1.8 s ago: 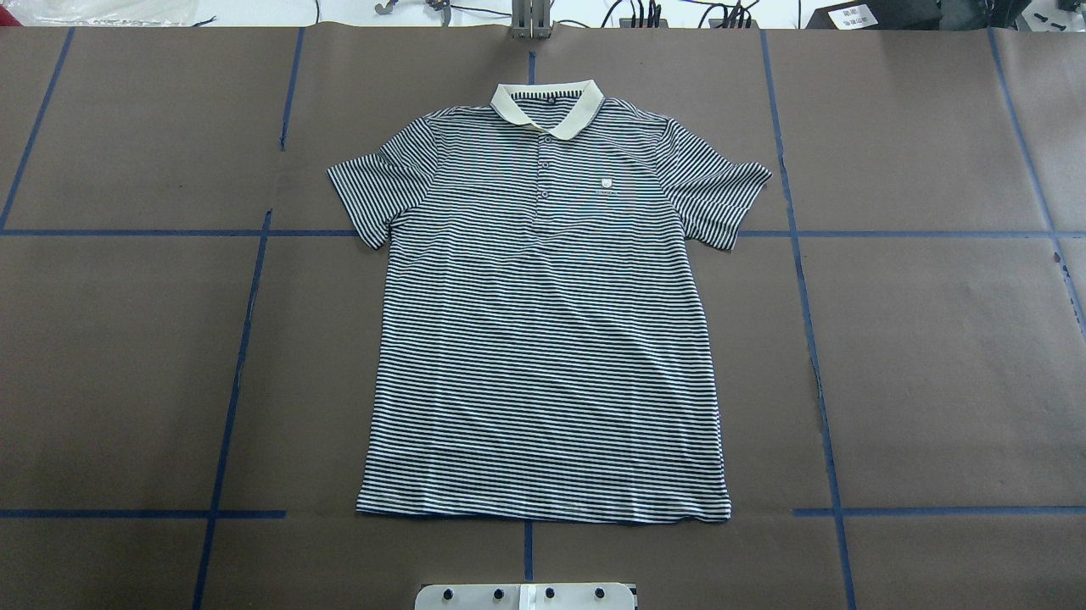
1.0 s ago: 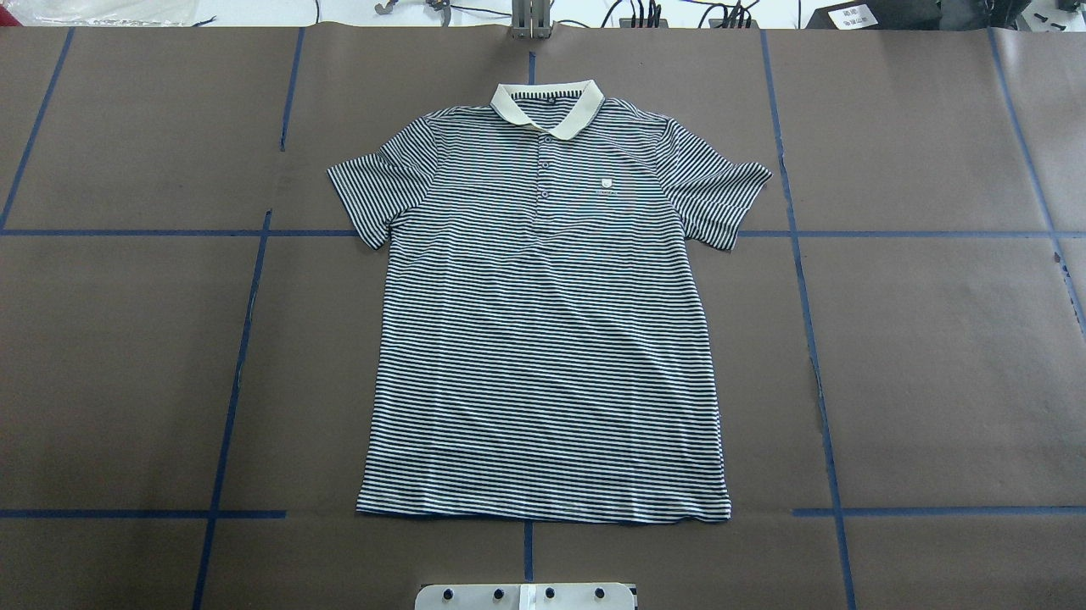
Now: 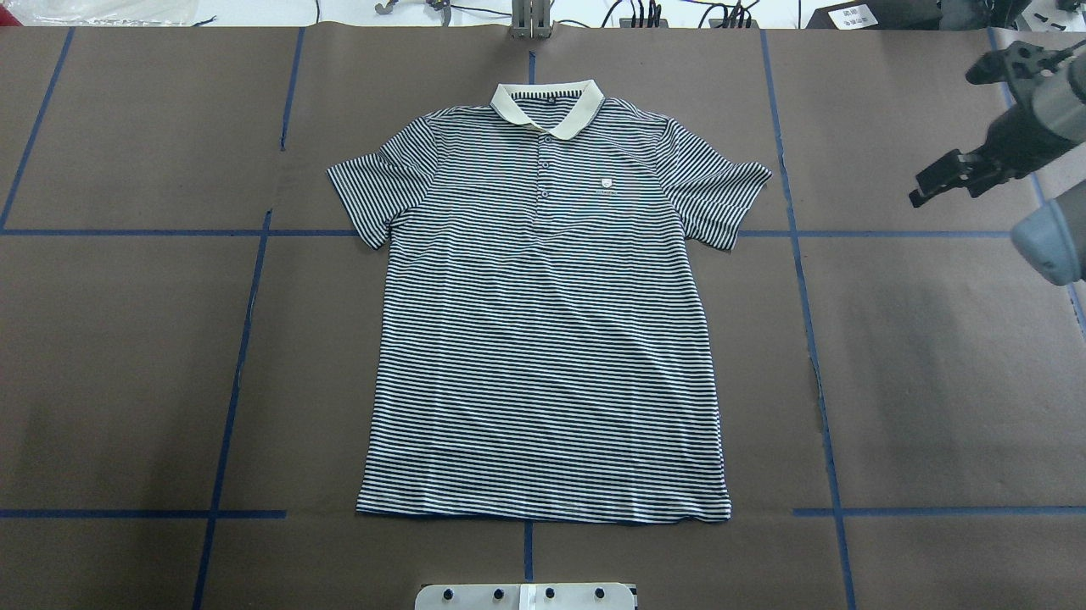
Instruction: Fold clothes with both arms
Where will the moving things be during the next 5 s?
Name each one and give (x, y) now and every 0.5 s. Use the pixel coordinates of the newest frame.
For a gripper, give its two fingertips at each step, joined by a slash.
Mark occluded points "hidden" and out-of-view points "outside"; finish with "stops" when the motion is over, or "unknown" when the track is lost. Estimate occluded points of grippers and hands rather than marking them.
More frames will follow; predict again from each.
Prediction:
robot's right gripper: (913, 203)/(967, 194) (781, 152)/(833, 150) (748, 146)/(789, 149) (746, 160)/(780, 163) (744, 173)/(775, 176) (756, 177)/(758, 177) (727, 173)/(727, 173) (621, 179)/(621, 179) (593, 153)/(593, 154) (580, 147)/(614, 156) (594, 148)/(649, 163)

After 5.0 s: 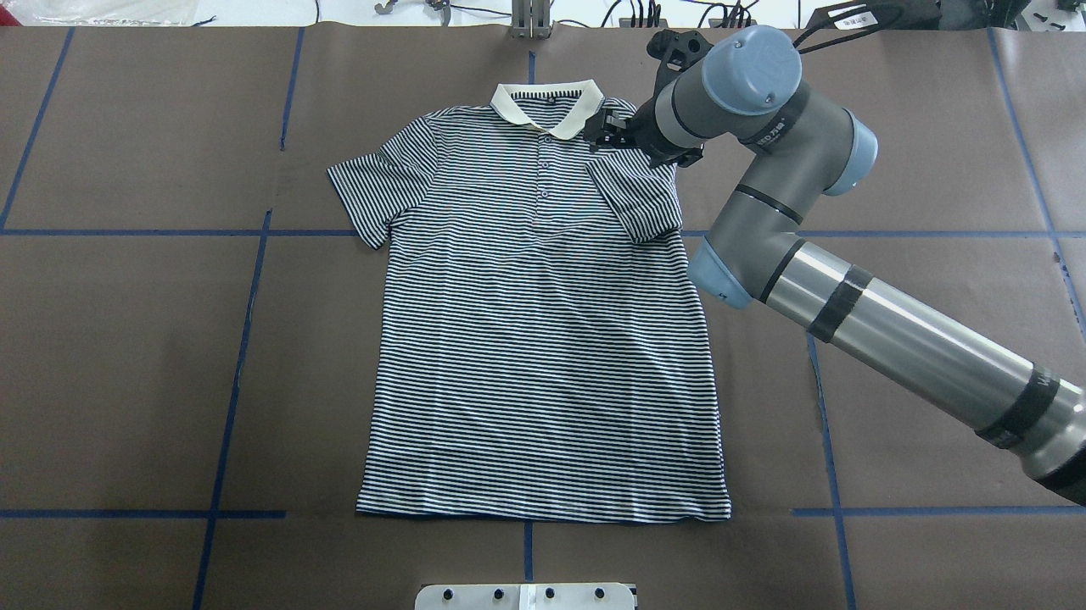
robot's left gripper: outside (168, 157)/(225, 151) (272, 159)/(326, 154) (308, 166)/(354, 164) (319, 172)/(357, 172) (321, 173)/(350, 173) (326, 173)/(346, 173) (344, 168)/(344, 168) (391, 155)/(392, 155) (455, 172)/(455, 172) (459, 164)/(460, 164)
robot's right gripper: (595, 148)/(650, 163) (656, 156)/(710, 173) (693, 165)/(746, 183) (702, 172)/(755, 189) stops

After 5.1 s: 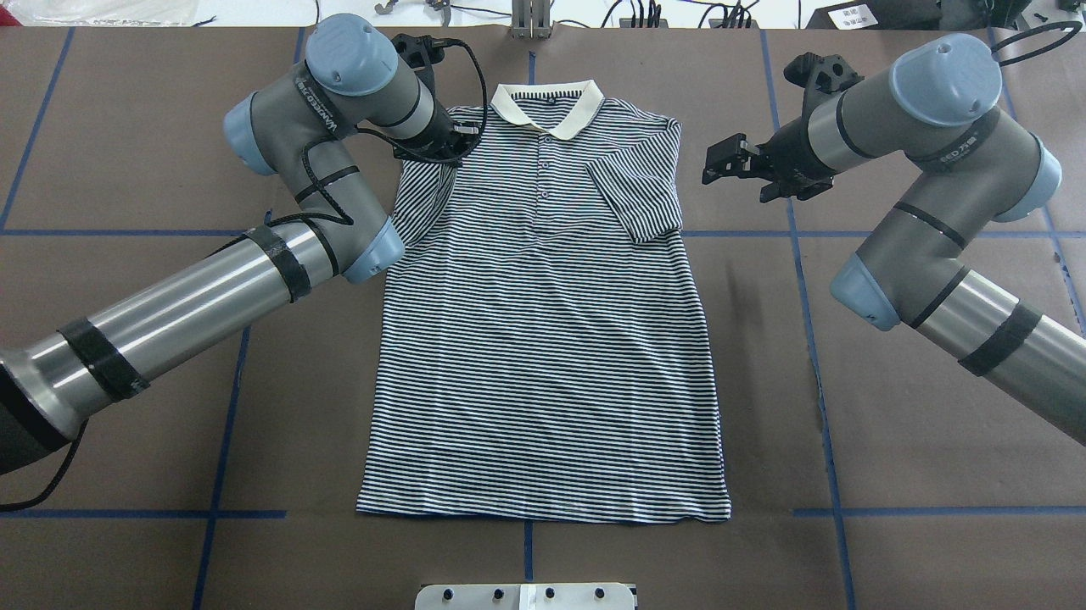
robot's left gripper: (458, 162)/(458, 162) (452, 163)/(462, 161) (440, 201)/(491, 191) (409, 238)/(462, 229) (376, 265)/(430, 255) (372, 269)/(426, 259) (375, 276)/(428, 265) (377, 280)/(430, 269) (380, 285)/(434, 273) (393, 362)/(448, 343) (360, 453)/(420, 434)
robot's right gripper: (705, 179)/(758, 196) (706, 179)/(759, 196) (734, 218)/(787, 236) (734, 320)/(789, 343) (720, 425)/(773, 455) (679, 481)/(729, 512) (683, 497)/(728, 526) (695, 500)/(725, 519) (715, 508)/(717, 509) stops

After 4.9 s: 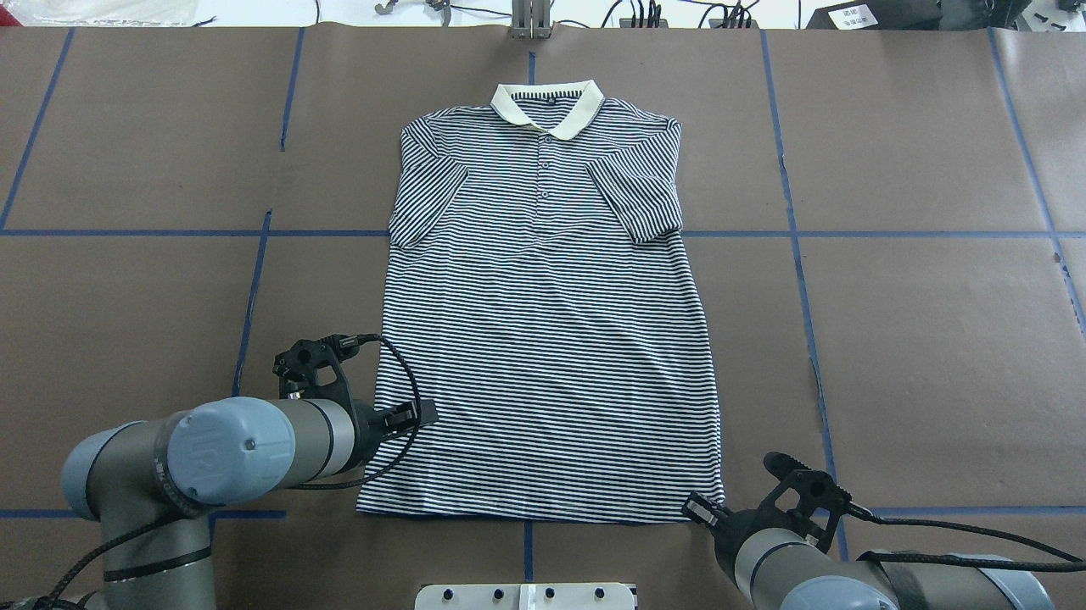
striped polo shirt: (543, 319) (543, 319) (543, 319) (543, 319) (535, 348) (529, 372) (527, 344) (525, 288) (523, 266) (521, 254) (519, 246)
robot's left gripper: (368, 436)/(428, 416) (347, 485)/(405, 466) (348, 506)/(399, 490) (371, 499)/(379, 497) (363, 520)/(365, 519) (350, 586)/(352, 585) (369, 477)/(371, 477) (381, 297)/(382, 296) (375, 198)/(376, 198) (364, 177)/(365, 177) (362, 175)/(363, 175)
robot's right gripper: (709, 508)/(711, 509) (709, 508)/(710, 509) (710, 508)/(711, 509) (710, 508)/(711, 509) (707, 522)/(708, 522) (717, 560)/(718, 560) (711, 457)/(712, 458) (681, 293)/(682, 294) (664, 190)/(665, 190) (661, 148)/(661, 149) (649, 139)/(650, 139)

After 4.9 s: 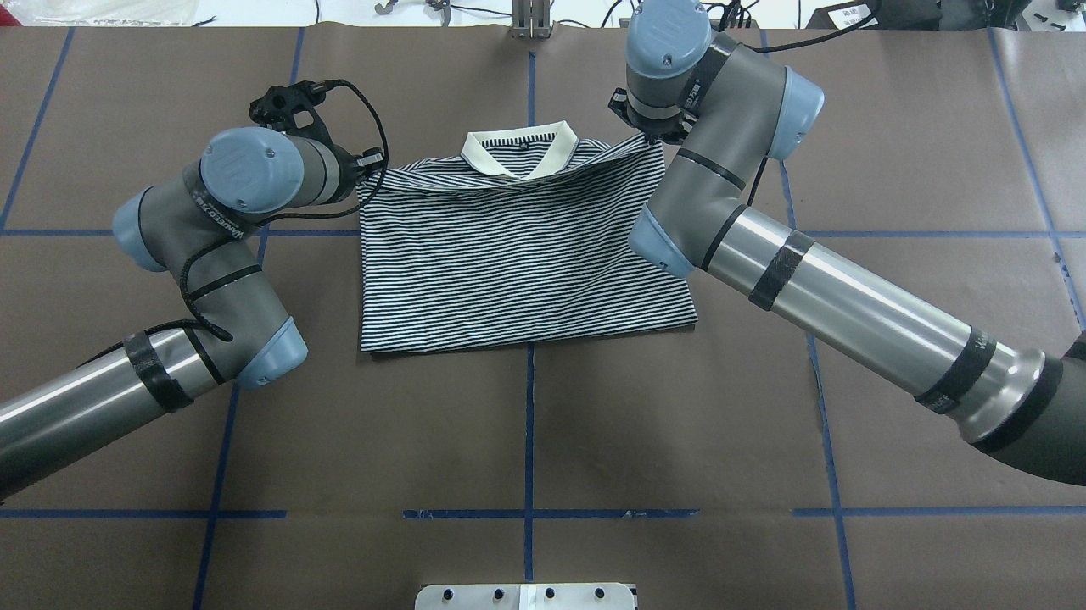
striped polo shirt: (519, 246) (520, 246) (520, 246) (521, 246) (521, 246) (521, 246) (521, 246) (521, 246) (521, 246) (525, 254) (586, 344)
robot's right gripper: (651, 138)/(652, 139) (648, 152)/(653, 154) (644, 161)/(666, 171) (648, 169)/(675, 180) (666, 205)/(704, 224) (659, 273)/(698, 300) (672, 294)/(709, 321) (667, 307)/(703, 332) (681, 319)/(687, 322) (691, 330)/(692, 331) (724, 487)/(726, 488)

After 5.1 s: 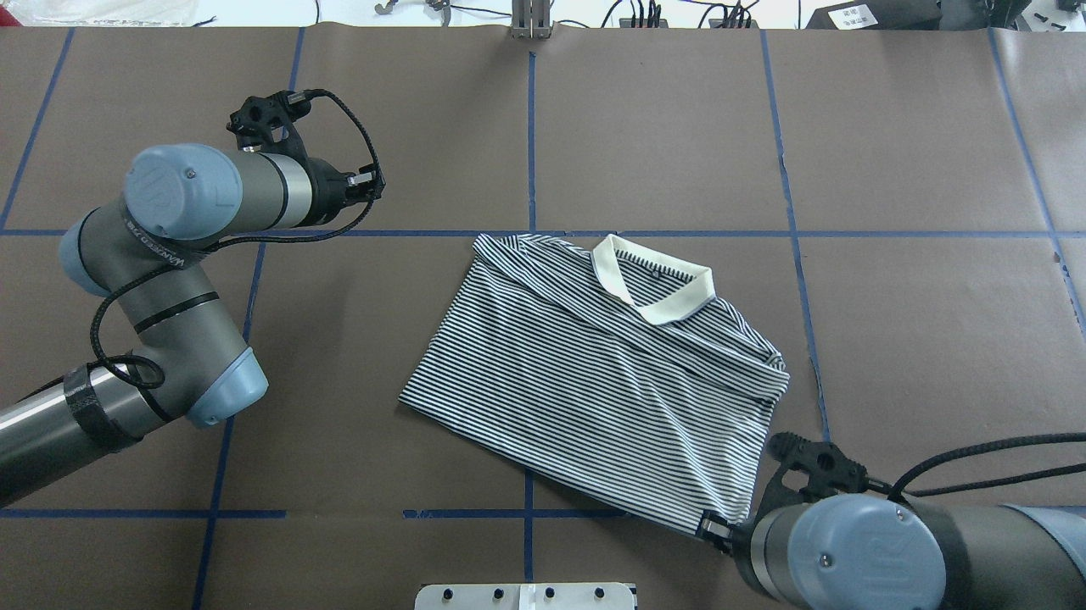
striped polo shirt: (608, 374) (612, 397) (614, 412) (614, 412) (614, 412) (613, 410) (583, 389) (513, 331) (486, 296) stops
robot's left gripper: (371, 194)/(378, 191) (389, 248)/(400, 244) (395, 386)/(419, 376) (405, 425)/(433, 415) (403, 421)/(428, 412) (413, 412)/(414, 412) (386, 339)/(386, 339) (375, 183)/(376, 183) (379, 128)/(385, 127) (344, 159)/(364, 156) (339, 171)/(359, 165)
robot's right gripper: (735, 542)/(737, 543) outside (724, 504)/(799, 552) (738, 451)/(810, 501) (741, 449)/(813, 500) (741, 450)/(813, 500) (740, 452)/(811, 502) (739, 452)/(810, 502) (709, 448)/(777, 497) (624, 420)/(685, 465) (567, 391)/(617, 442)

